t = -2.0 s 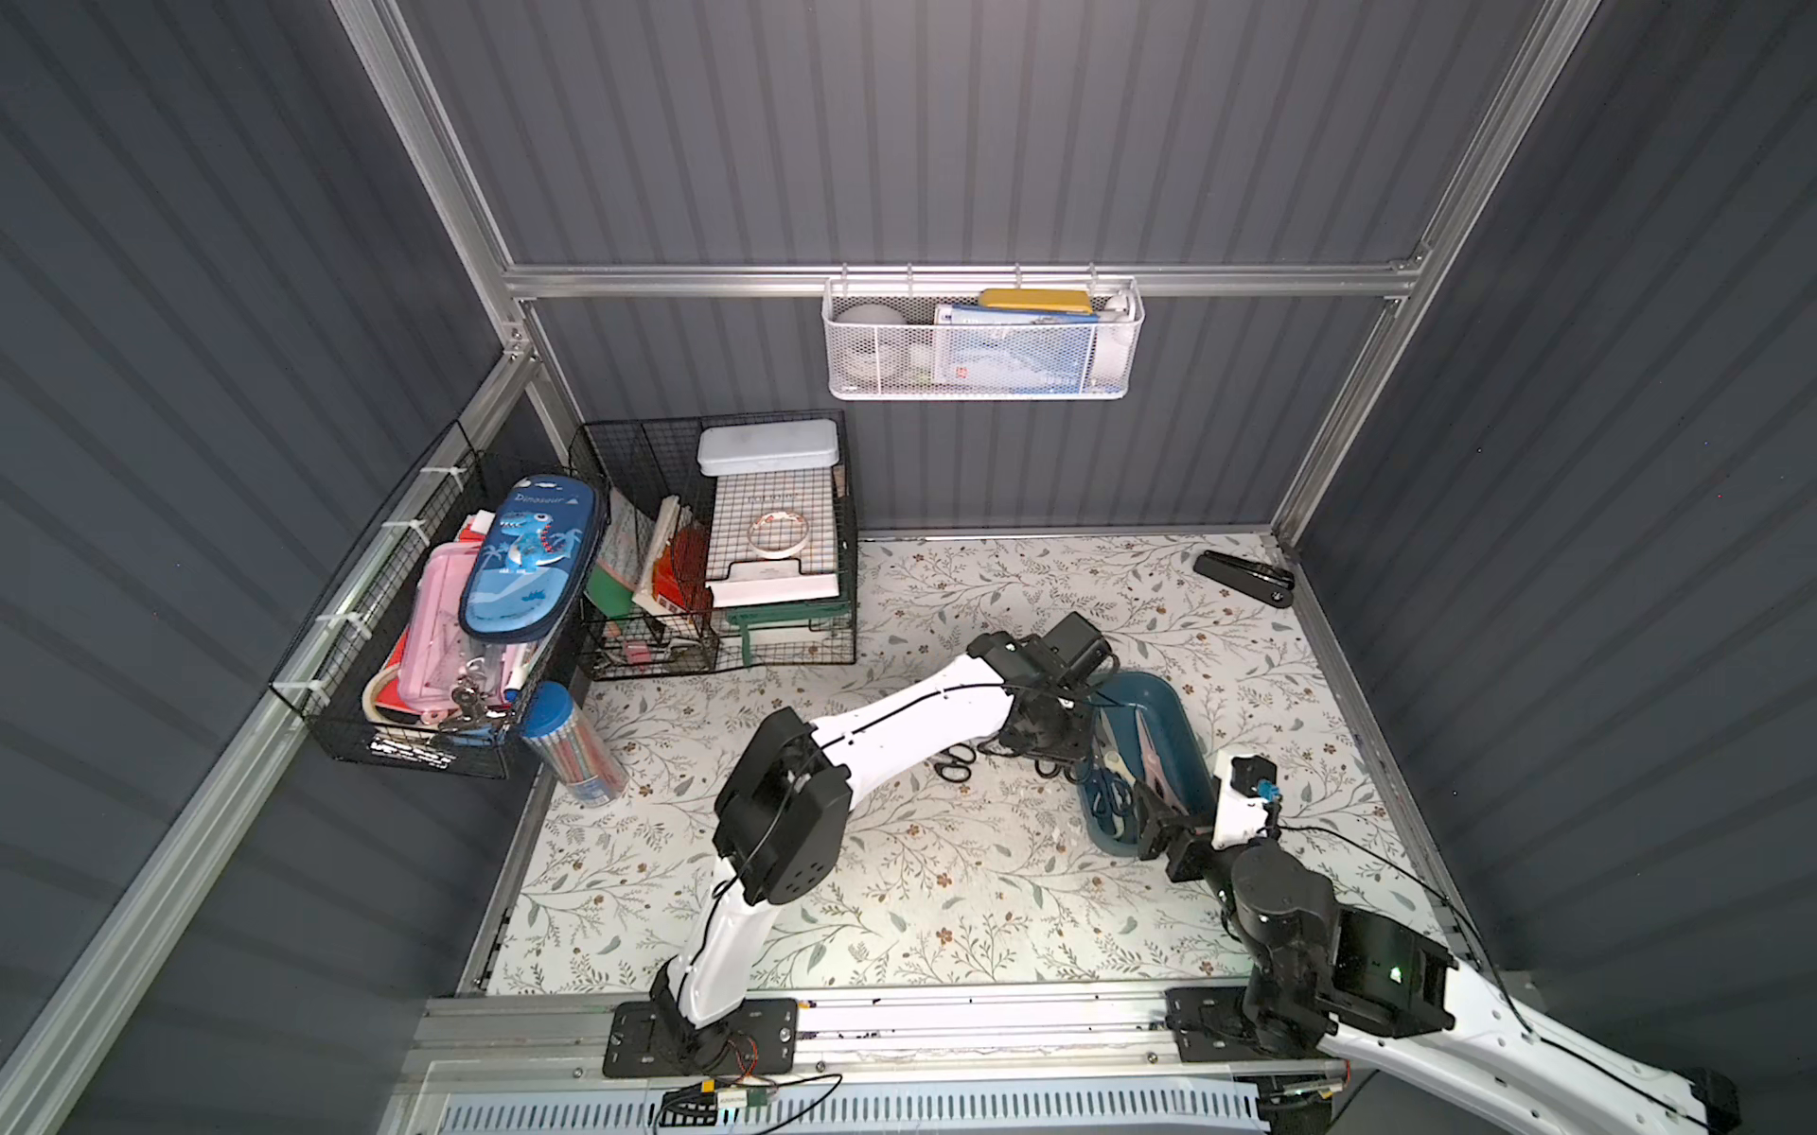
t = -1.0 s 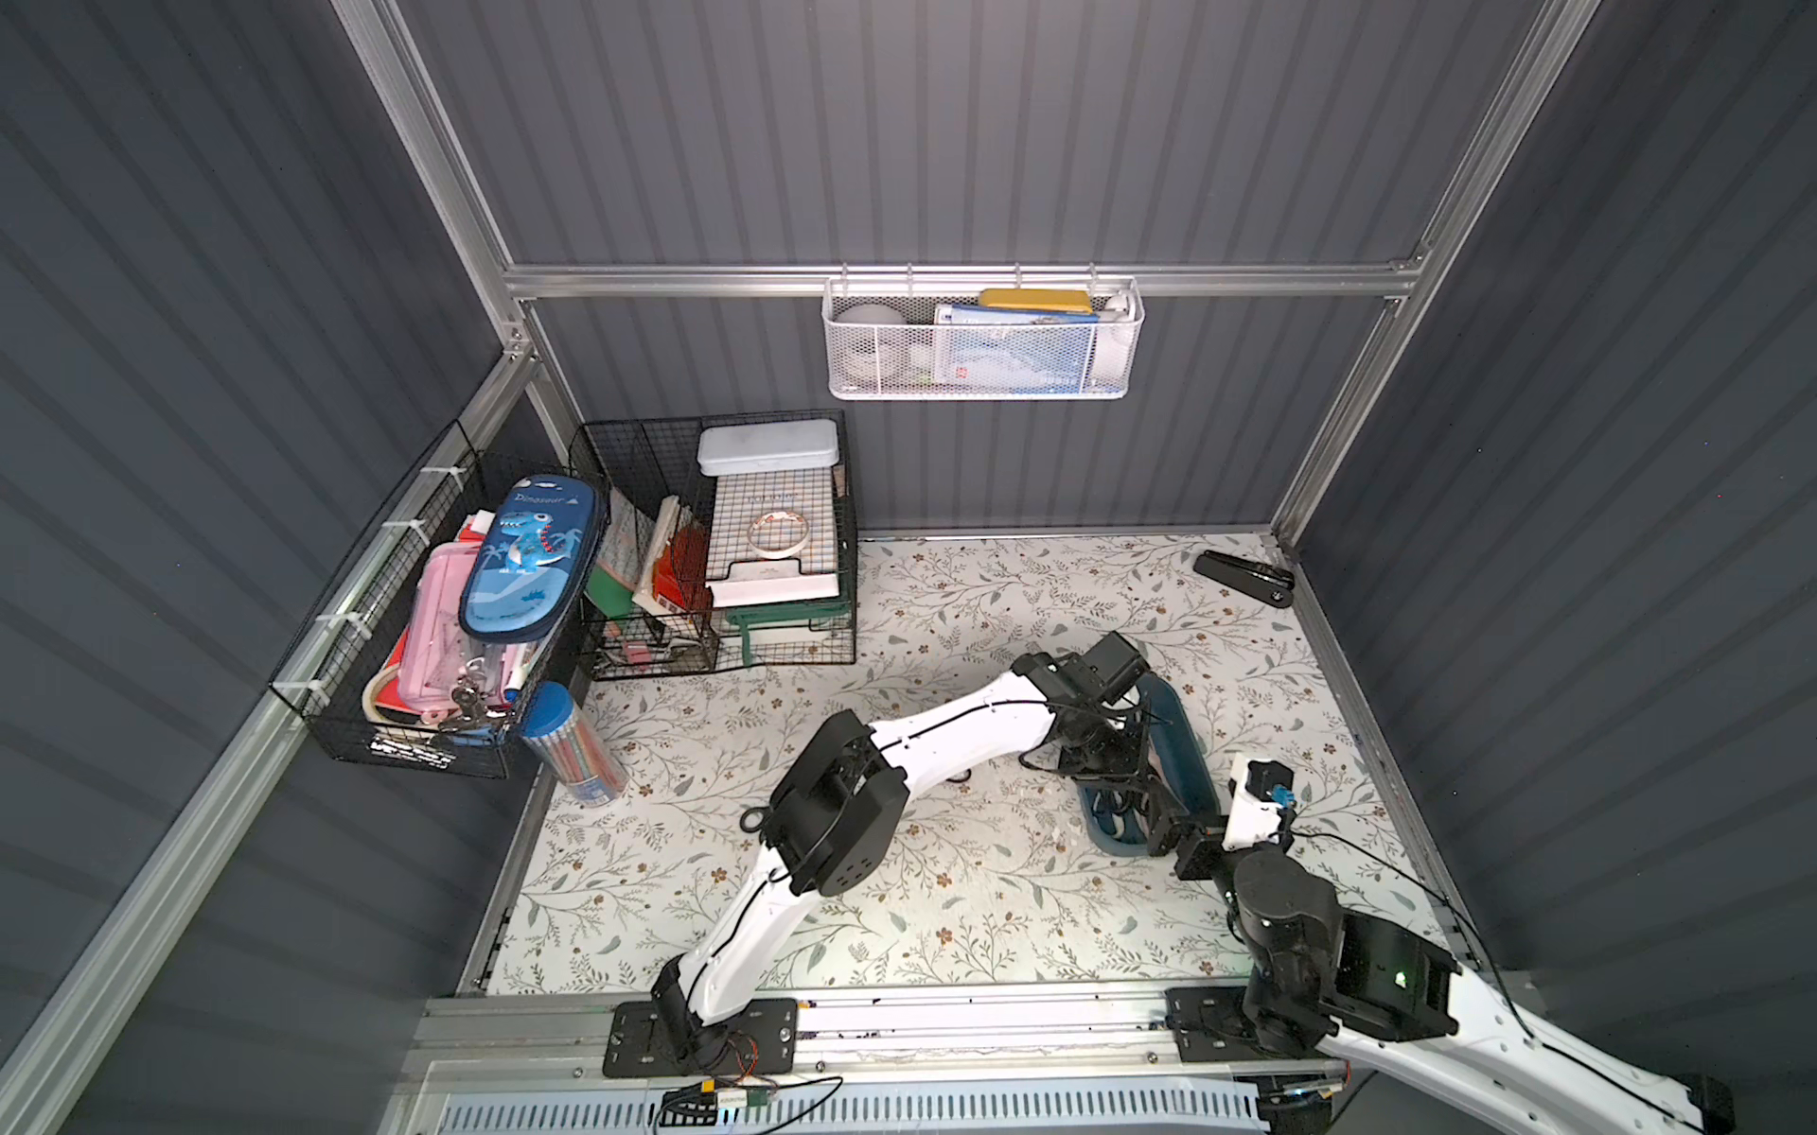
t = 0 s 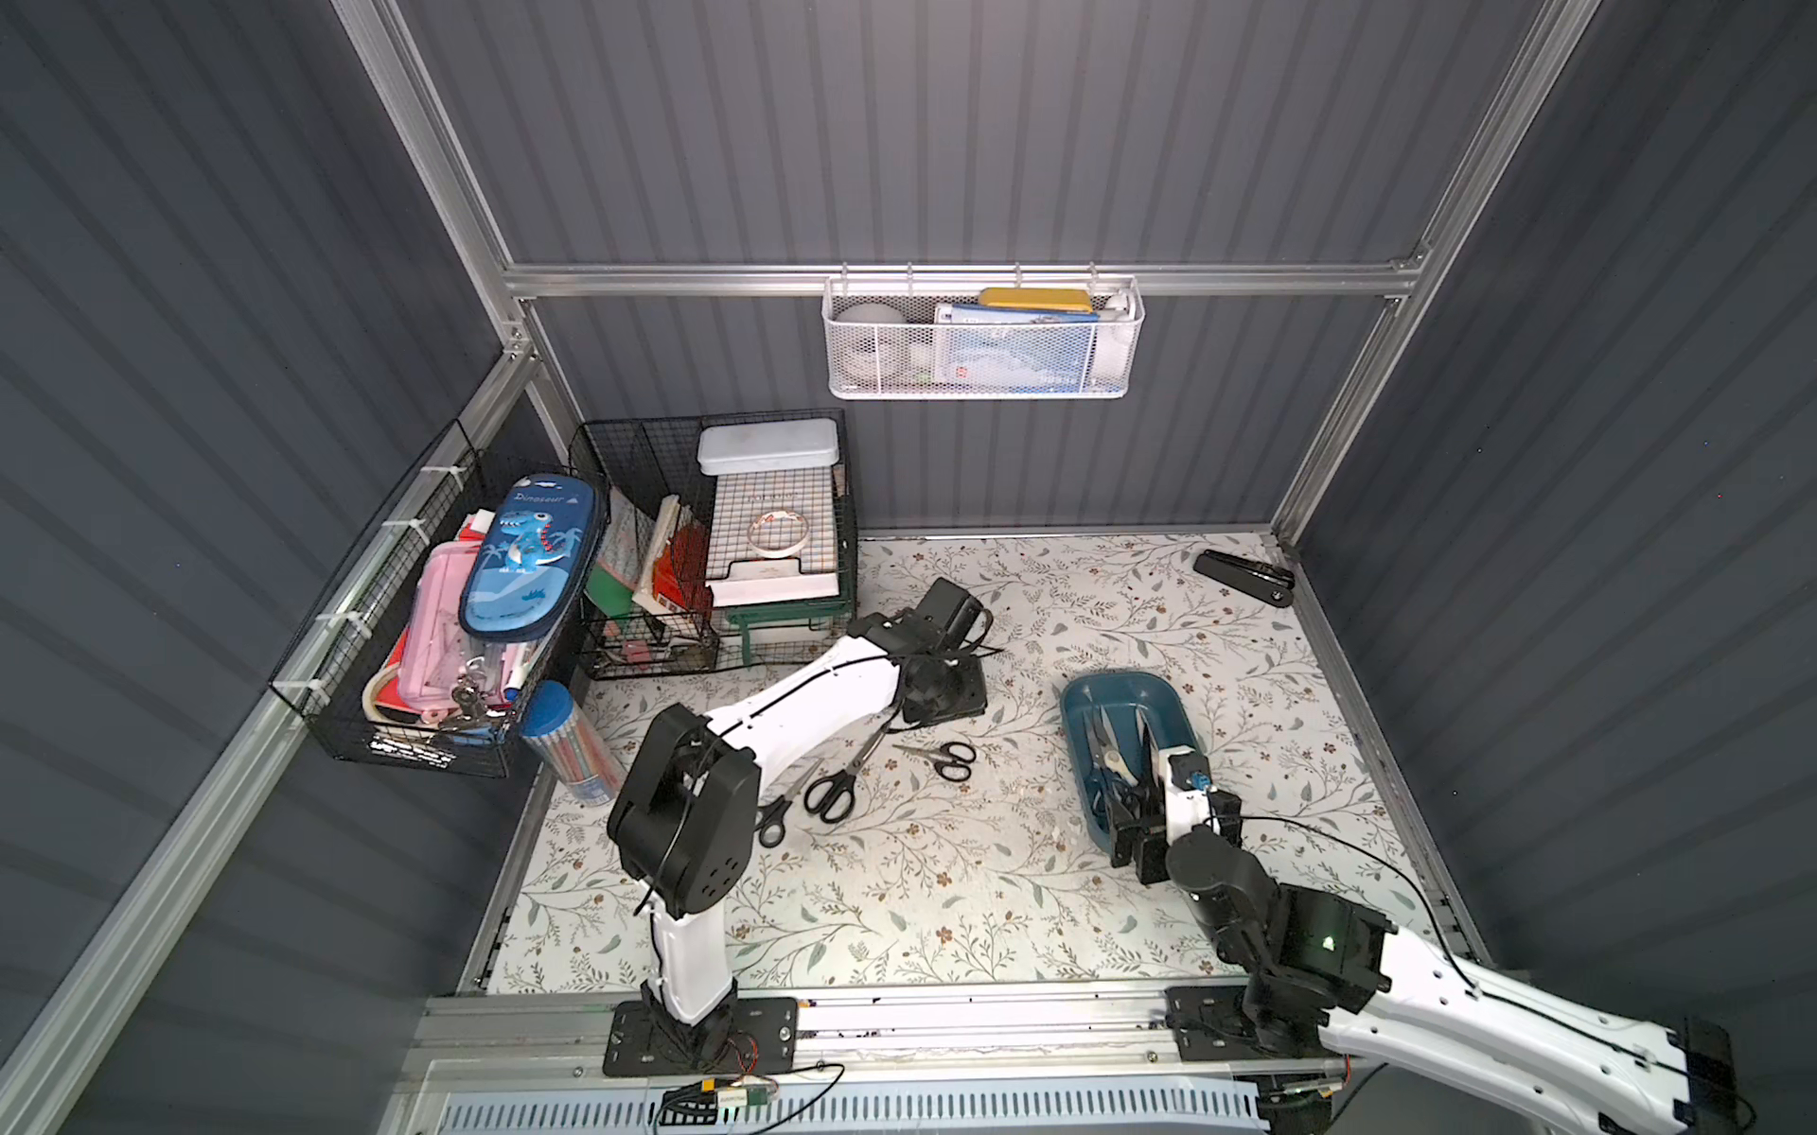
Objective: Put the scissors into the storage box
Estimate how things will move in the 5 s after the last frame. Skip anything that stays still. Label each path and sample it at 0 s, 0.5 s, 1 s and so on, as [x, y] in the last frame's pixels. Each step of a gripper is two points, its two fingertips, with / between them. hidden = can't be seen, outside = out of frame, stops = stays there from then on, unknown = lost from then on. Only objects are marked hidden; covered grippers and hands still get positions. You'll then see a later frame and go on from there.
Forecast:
small black scissors: [940, 758] [940, 758] [941, 761] [944, 764] [948, 766] [969, 712] [1048, 709] [1098, 758] [1110, 774] stops
left gripper: [931, 721]/[962, 715] [900, 775]/[926, 766] [918, 769]/[937, 764] [925, 771]/[940, 765] [931, 772]/[943, 766] [955, 720]/[966, 714] [1041, 718]/[1052, 713] [1093, 762]/[1106, 756] [1093, 770]/[1114, 765] [1066, 745]/[1093, 741] [916, 721]/[948, 721]
right gripper: [1116, 817]/[1139, 803] [1119, 812]/[1141, 797] [1110, 812]/[1136, 797] [1110, 812]/[1136, 797] [1110, 812]/[1136, 797] [1134, 812]/[1155, 795] [1161, 817]/[1178, 800] [1161, 817]/[1178, 800] [1159, 817]/[1176, 800] [1149, 815]/[1166, 798] [1102, 824]/[1126, 809]

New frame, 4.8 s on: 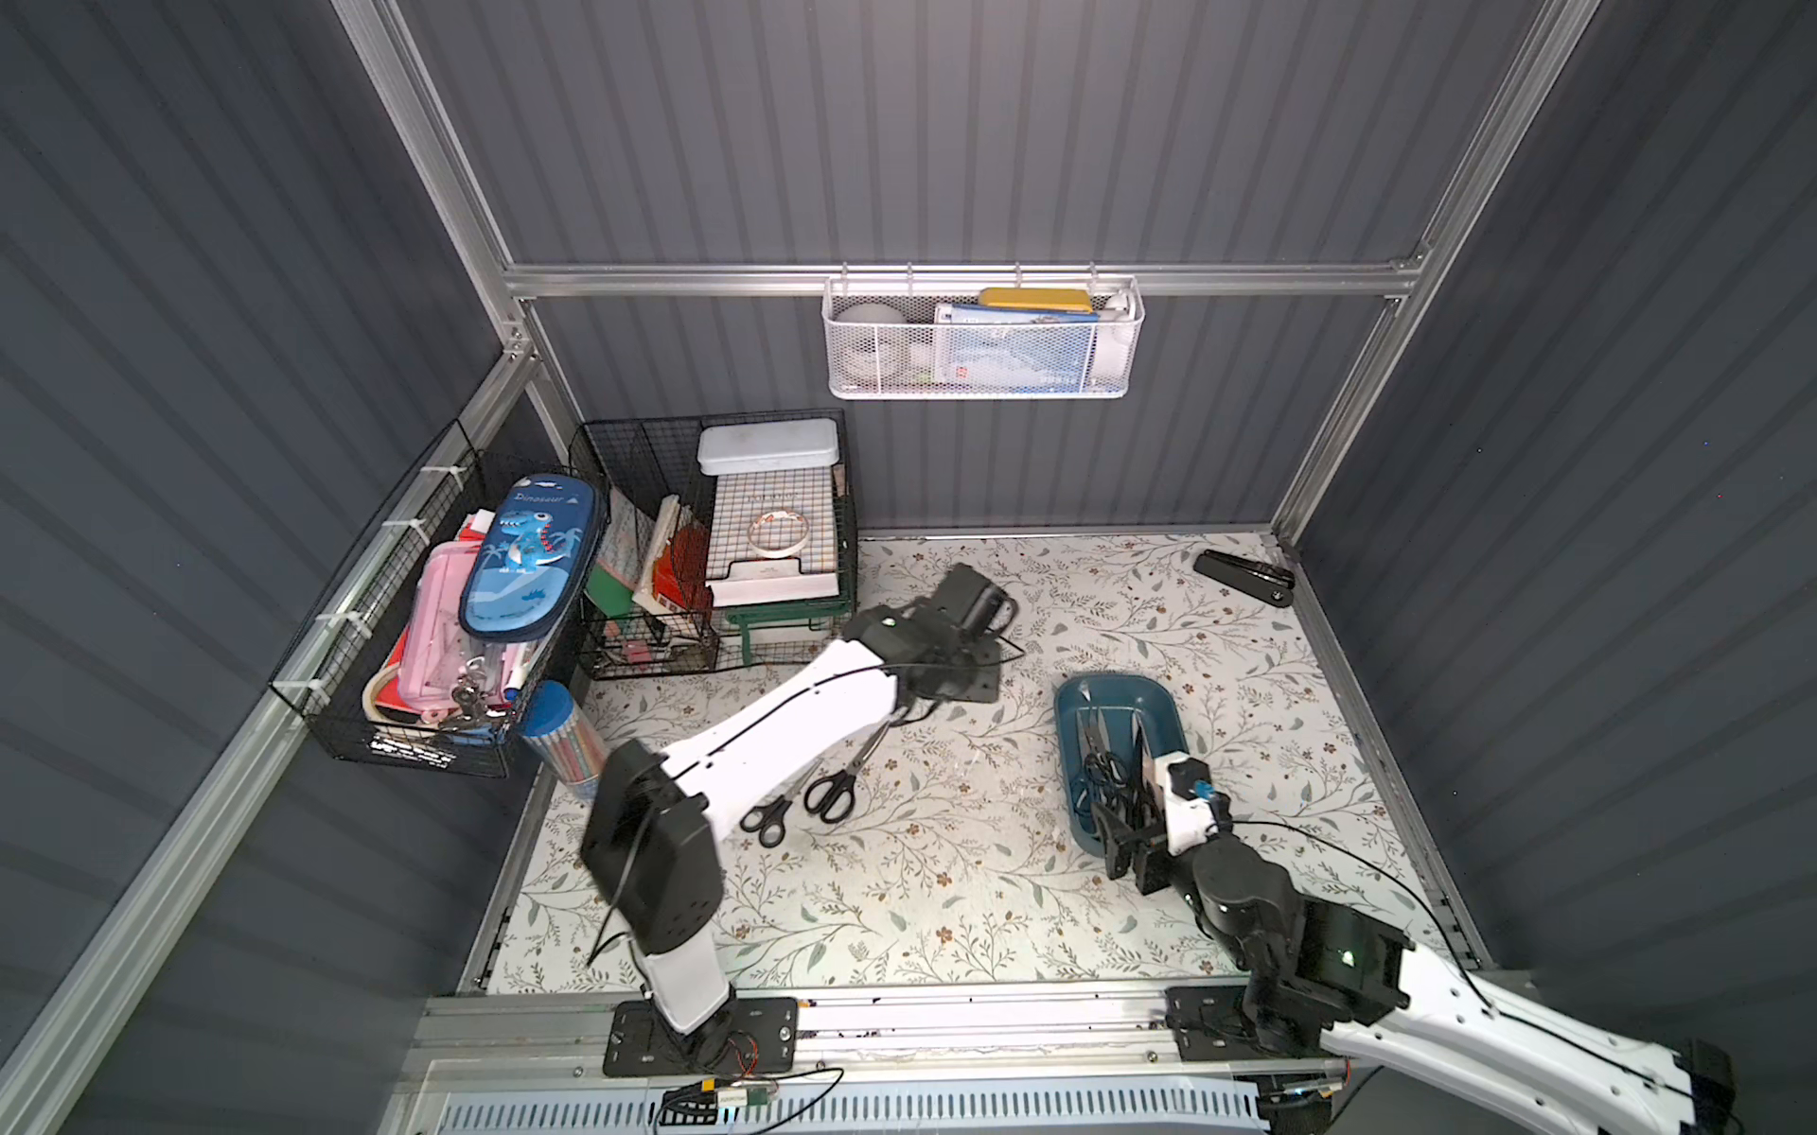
large black scissors: [843, 777] [843, 777] [843, 777] [843, 779] [847, 763] [865, 718] [1018, 734] [1100, 776] [1117, 786] stops
left gripper: [951, 698]/[982, 698] [846, 767]/[879, 767] [808, 794]/[840, 794] [818, 794]/[842, 794] [830, 777]/[845, 777] [852, 732]/[866, 732] [1013, 744]/[1027, 742] [1085, 773]/[1105, 768] [1080, 766]/[1105, 760] [1056, 748]/[1085, 742] [1011, 742]/[1042, 737]
right gripper: [1104, 823]/[1127, 809] [1098, 825]/[1123, 811] [1094, 826]/[1120, 812] [1093, 826]/[1119, 812] [1097, 824]/[1122, 810] [1111, 819]/[1133, 804] [1148, 815]/[1166, 798] stops

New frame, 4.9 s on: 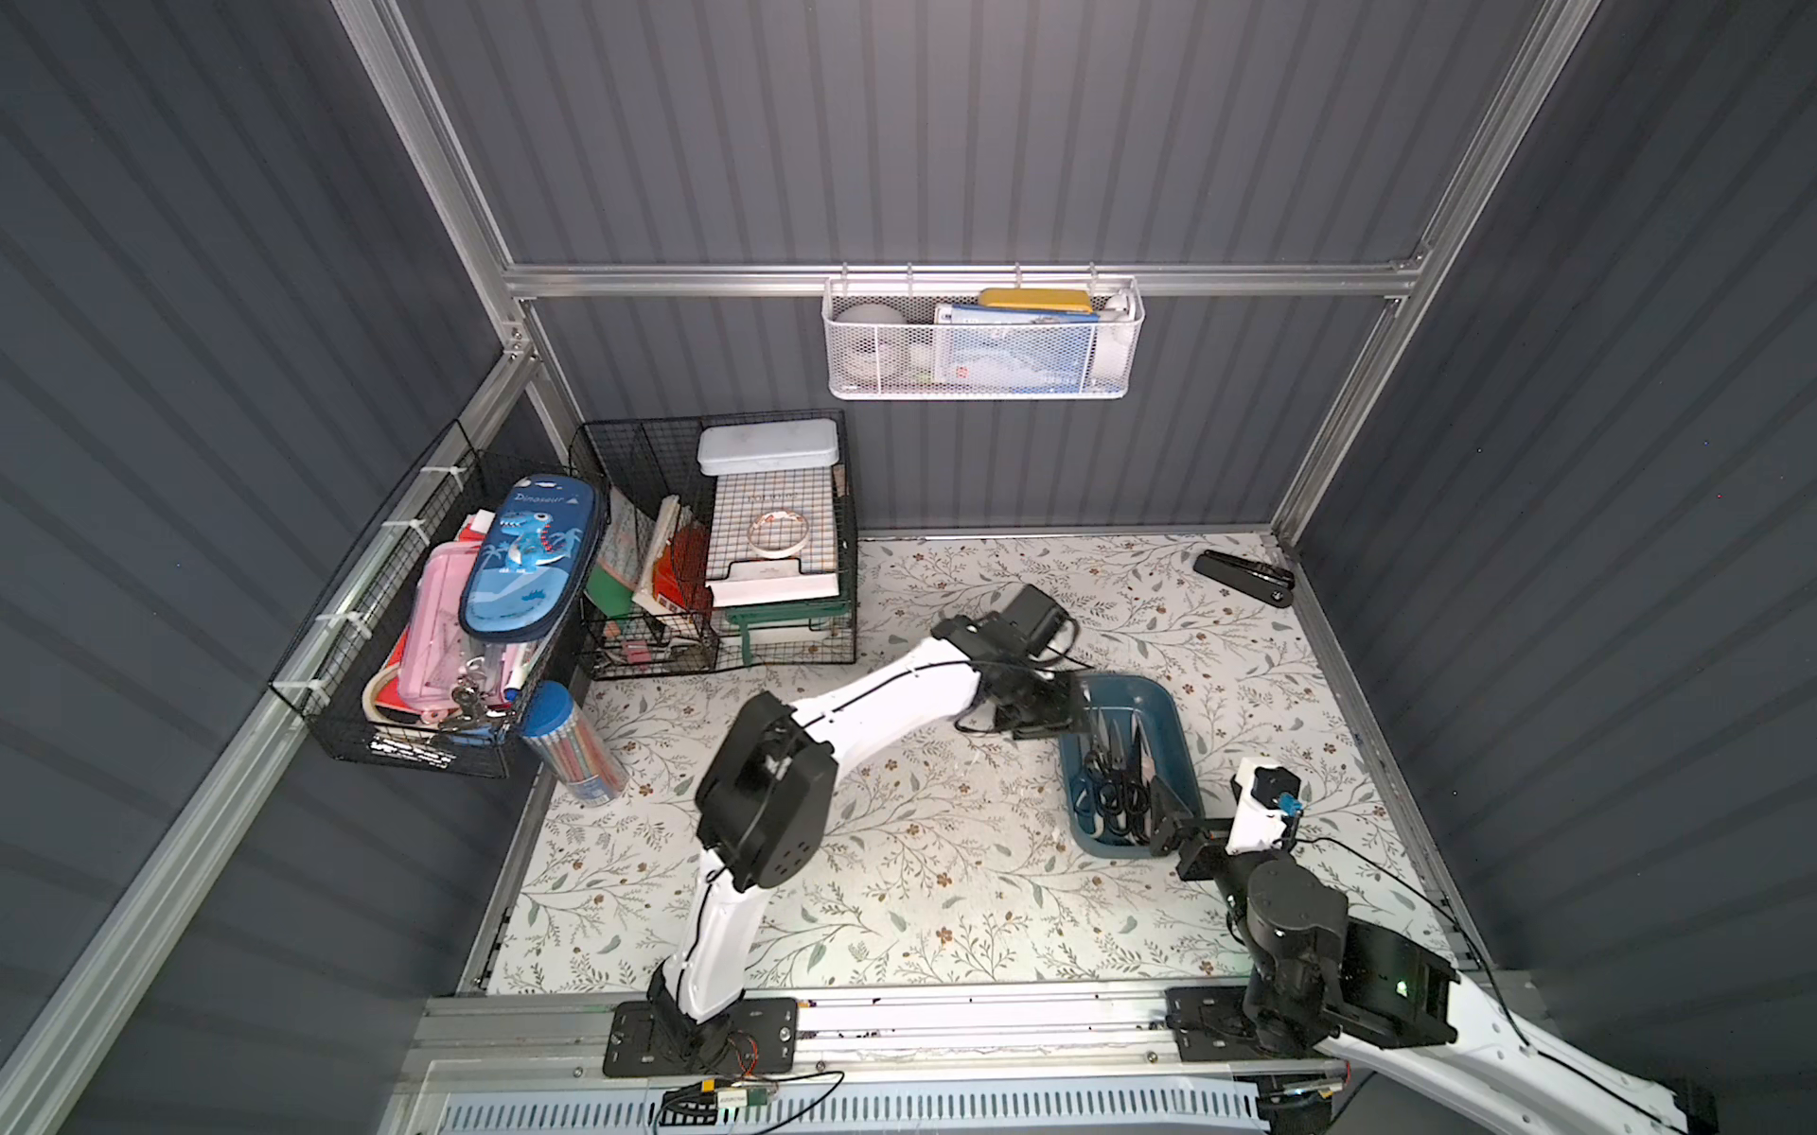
left gripper: [1039, 735]/[1070, 729] [933, 763]/[964, 757] [826, 792]/[857, 784] [744, 814]/[774, 806] [758, 812]/[781, 806] [764, 812]/[784, 806] [777, 816]/[797, 810] stops

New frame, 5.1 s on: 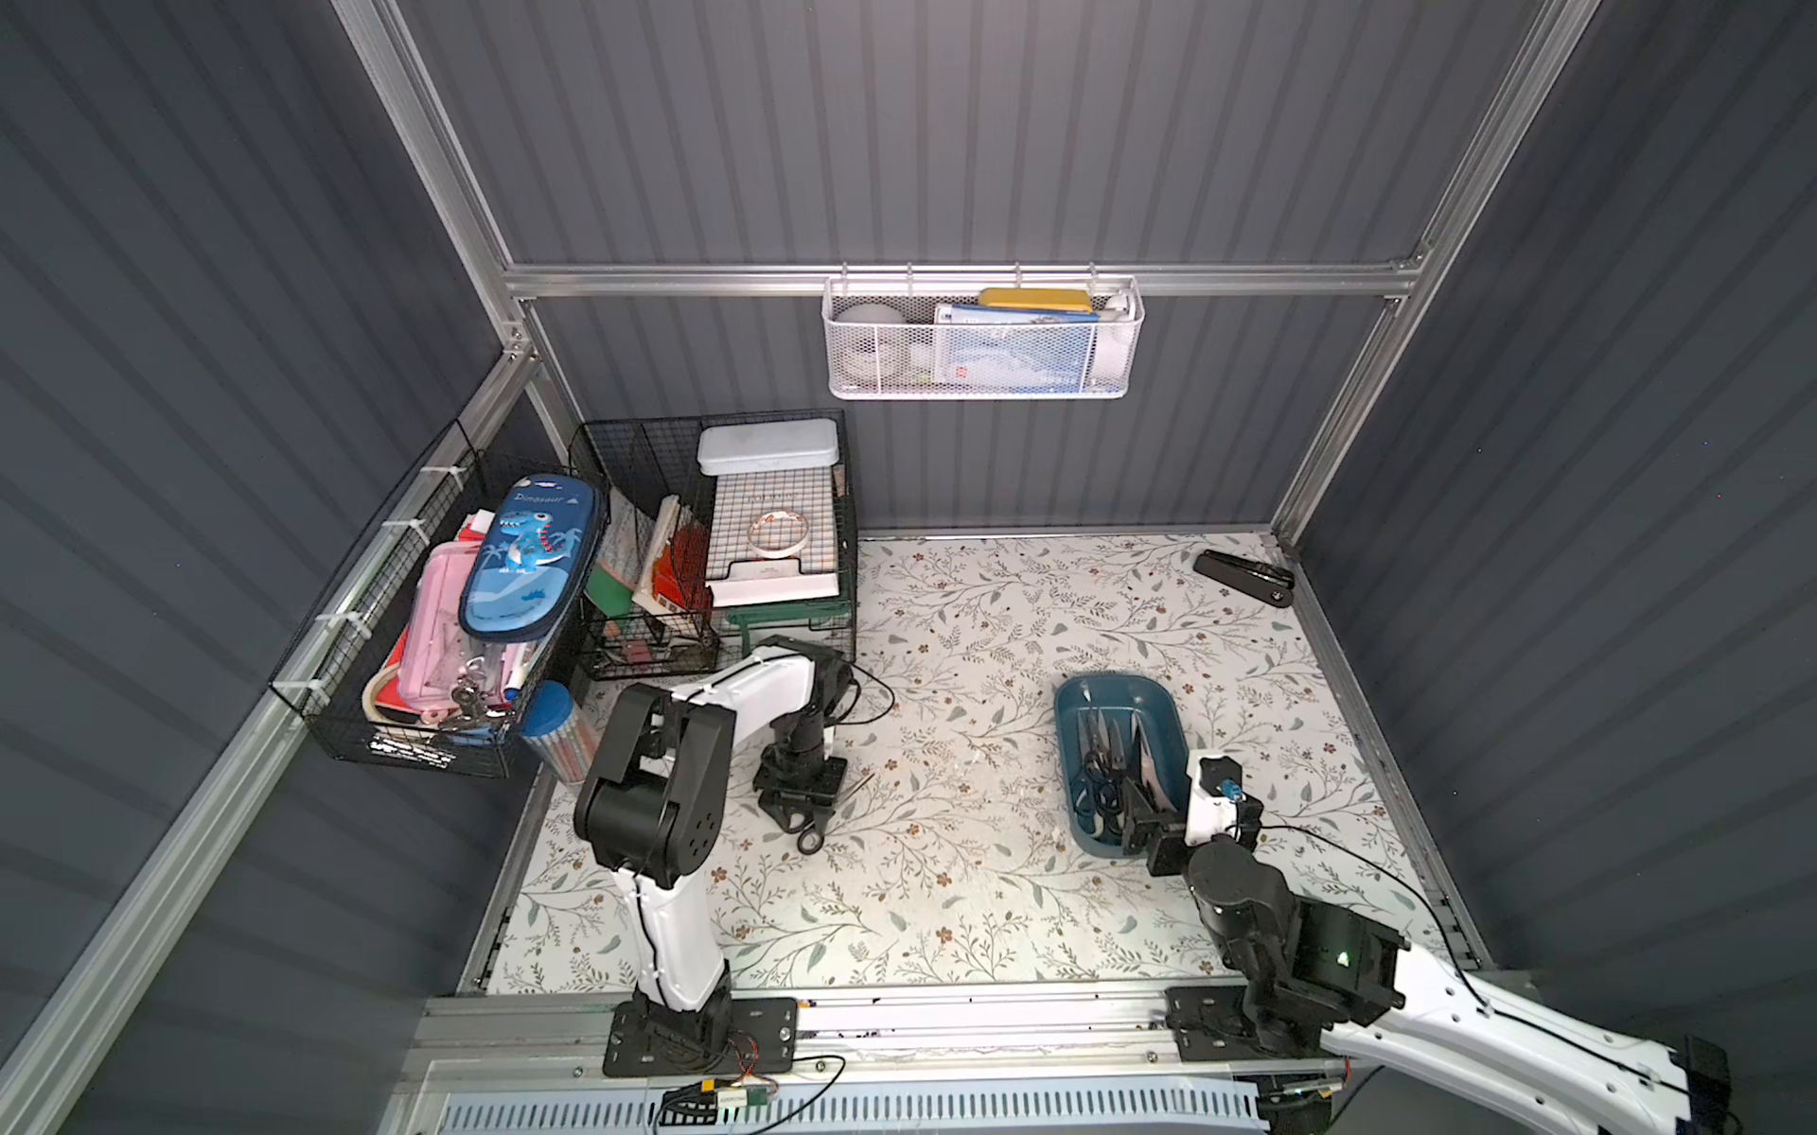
small black scissors: [803, 817] [815, 824] [826, 831] [835, 837] [833, 839] [840, 811] [923, 766] [1043, 752] [1101, 777] [1115, 789] [1119, 792]
left gripper: [789, 814]/[812, 812] [801, 821]/[822, 820] [814, 829]/[832, 828] [823, 835]/[840, 835] [823, 839]/[839, 839] [834, 813]/[848, 813] [917, 770]/[931, 770] [1036, 756]/[1050, 755] [1072, 759]/[1093, 756] [899, 707]/[938, 701] [754, 700]/[819, 695]
right gripper: [1124, 812]/[1144, 794] [1124, 812]/[1144, 794] [1124, 812]/[1144, 794] [1124, 812]/[1144, 794] [1124, 812]/[1144, 794] [1124, 812]/[1144, 794] [1129, 812]/[1148, 794] [1138, 813]/[1157, 796] [1139, 813]/[1158, 796] [1131, 812]/[1150, 794] [1138, 773]/[1164, 756]

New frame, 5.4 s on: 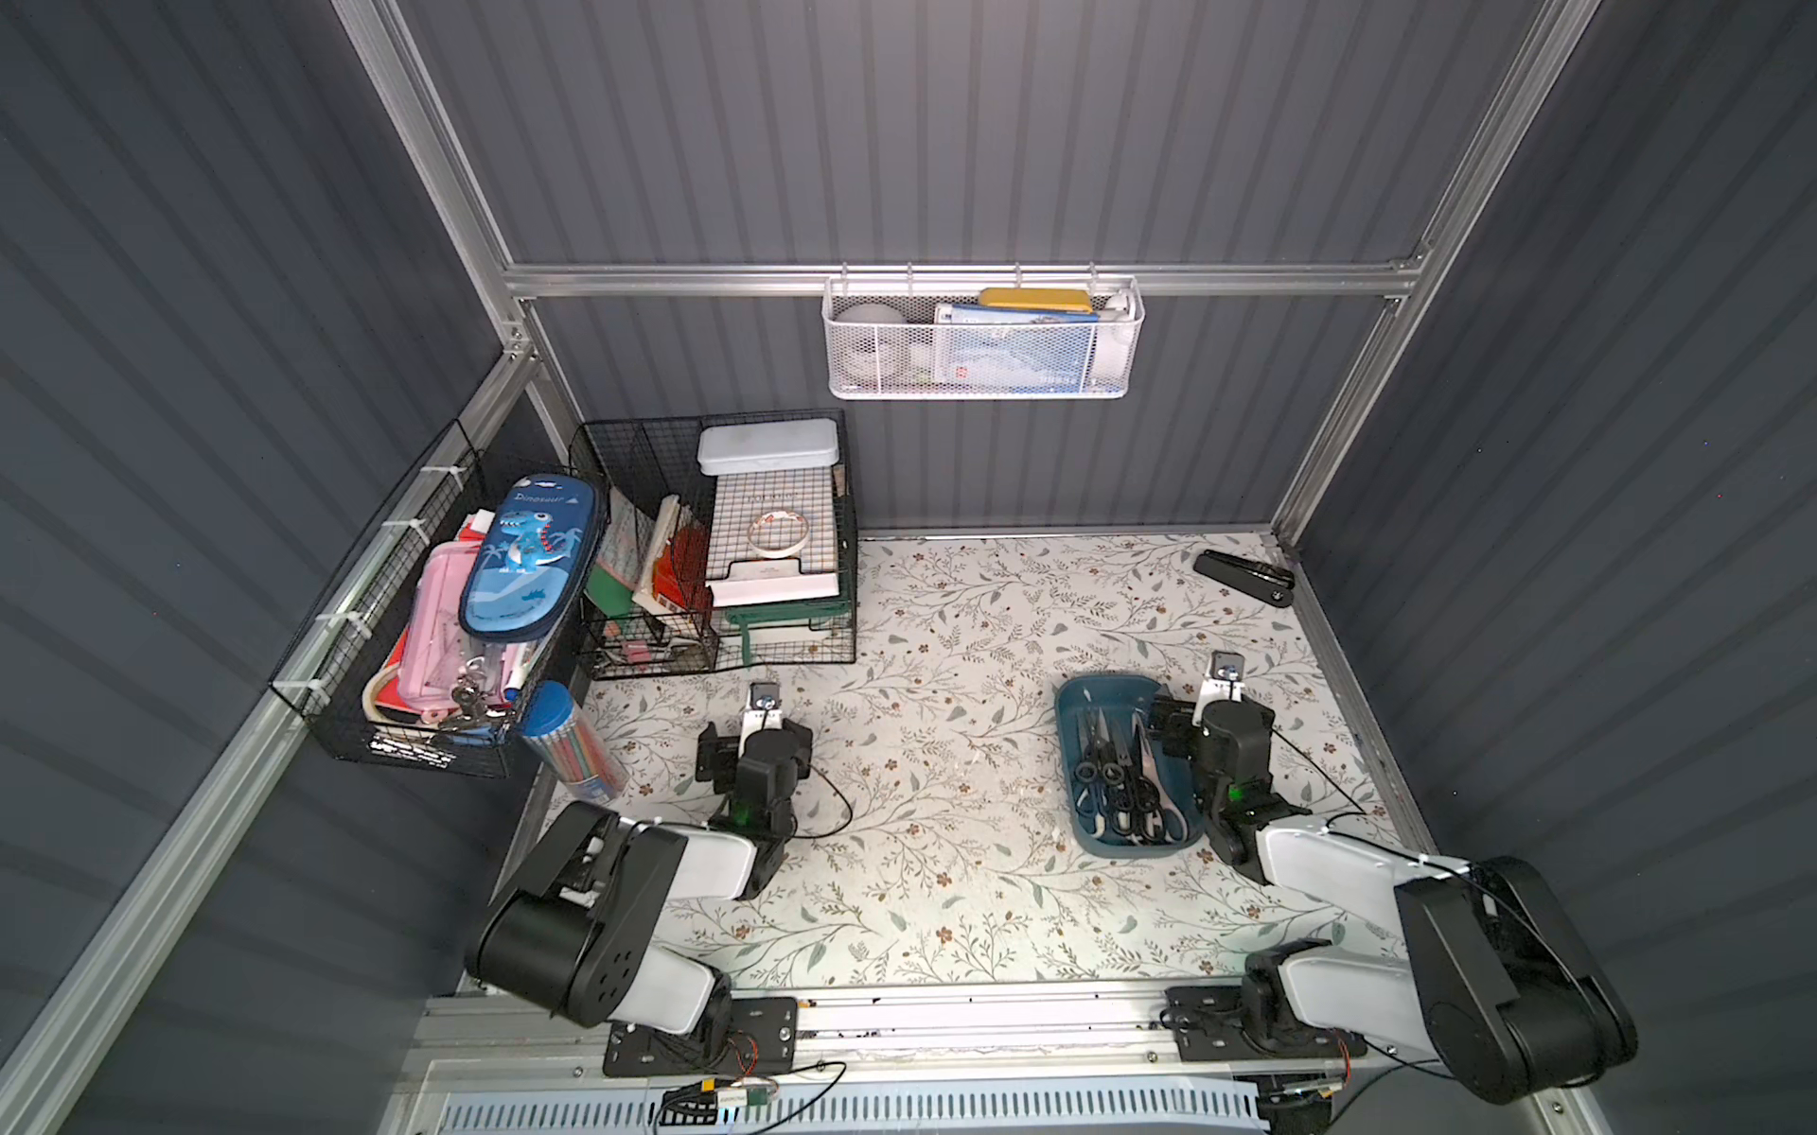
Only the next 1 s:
left gripper: [710, 732]/[798, 732] [718, 712]/[801, 712] [704, 694]/[788, 692]

